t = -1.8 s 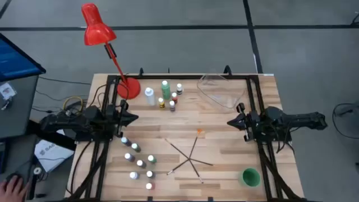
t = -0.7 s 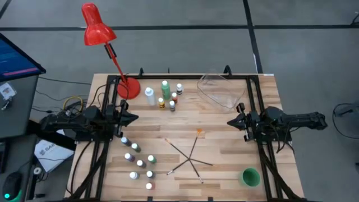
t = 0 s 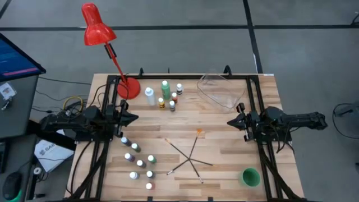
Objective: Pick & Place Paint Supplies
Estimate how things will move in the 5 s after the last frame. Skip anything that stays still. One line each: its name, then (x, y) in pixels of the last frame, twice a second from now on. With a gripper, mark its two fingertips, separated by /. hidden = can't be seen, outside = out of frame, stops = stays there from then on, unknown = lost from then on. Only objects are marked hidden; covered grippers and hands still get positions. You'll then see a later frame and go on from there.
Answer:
robot's left gripper: (138, 117)/(138, 117) (138, 117)/(138, 117) (137, 116)/(137, 116) (137, 115)/(137, 115) (135, 105)/(135, 106) (138, 95)/(140, 99) (144, 82)/(148, 87) (142, 82)/(146, 87) (144, 83)/(149, 88) stops

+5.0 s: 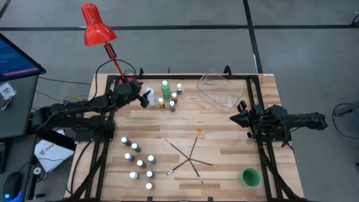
white paint bottle: (150, 97) (150, 97) (149, 96) (147, 91) (156, 83) (174, 75) (191, 73) (202, 76) (203, 79) (204, 81) (204, 83)
robot's left gripper: (143, 84)/(150, 90) (145, 85)/(152, 91) (149, 88)/(151, 91) (146, 84)/(148, 86) (151, 76)/(153, 78) (167, 66)/(170, 69) (192, 65)/(194, 68) (202, 69)/(204, 72) (204, 72)/(205, 75) (205, 75)/(206, 78) (205, 77)/(206, 79)

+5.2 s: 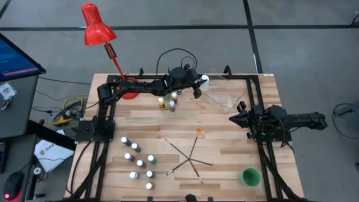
robot's left gripper: (205, 77)/(206, 80) (204, 78)/(205, 80) (204, 81)/(205, 84) (204, 81)/(206, 85) (203, 79)/(206, 85) (189, 62)/(193, 71) (135, 66)/(135, 66) (134, 85)/(134, 85) (141, 94)/(141, 94) (142, 96)/(142, 96) (142, 96)/(142, 96)
robot's right gripper: (229, 119)/(229, 118) (229, 119)/(229, 118) (229, 119)/(229, 118) (229, 119)/(229, 118) (229, 118)/(229, 118) (231, 112)/(231, 110) (235, 94)/(236, 92) (215, 77)/(216, 75) (183, 75)/(184, 73) (169, 78)/(171, 75) (168, 78)/(173, 71)

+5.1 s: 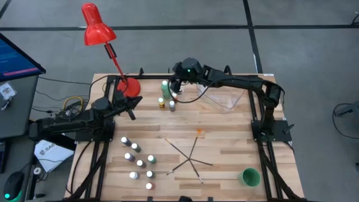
green paint bottle: (166, 90) (166, 90) (166, 90) (166, 90) (166, 90) (167, 89) (166, 87) (178, 70) (209, 62) (218, 70) (215, 77)
robot's right gripper: (167, 79)/(172, 70) (163, 81)/(169, 72) (162, 82)/(168, 74) (162, 83)/(168, 75) (162, 84)/(167, 77) (163, 83)/(165, 80) (163, 81)/(165, 79) (175, 63)/(177, 59) (214, 52)/(217, 49) (219, 64)/(222, 62) (216, 69)/(219, 67)

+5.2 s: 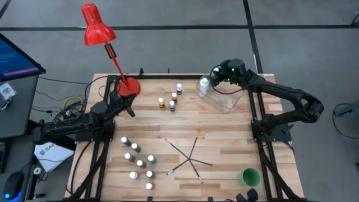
robot's right gripper: (214, 70)/(217, 69) (210, 72)/(214, 70) (211, 72)/(214, 70) (209, 66)/(216, 62) (190, 73)/(195, 67) (177, 83)/(182, 76) (177, 86)/(182, 80) (176, 87)/(181, 81) (177, 86)/(182, 80) (177, 87)/(182, 81) (176, 89)/(181, 84)

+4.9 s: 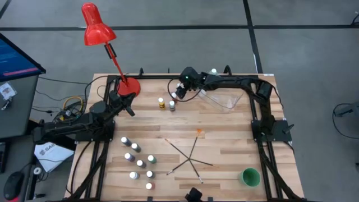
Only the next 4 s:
small black paint bottle: (179, 89) (179, 89) (179, 89) (179, 89) (179, 89) (180, 88) (187, 81) (213, 76) (217, 81)
robot's right gripper: (176, 88)/(181, 83) (176, 88)/(180, 83) (177, 87)/(180, 83) (177, 87)/(181, 83) (177, 86)/(180, 83) (178, 86)/(180, 83) (183, 77)/(186, 73) (215, 71)/(218, 68) (216, 79)/(220, 77)

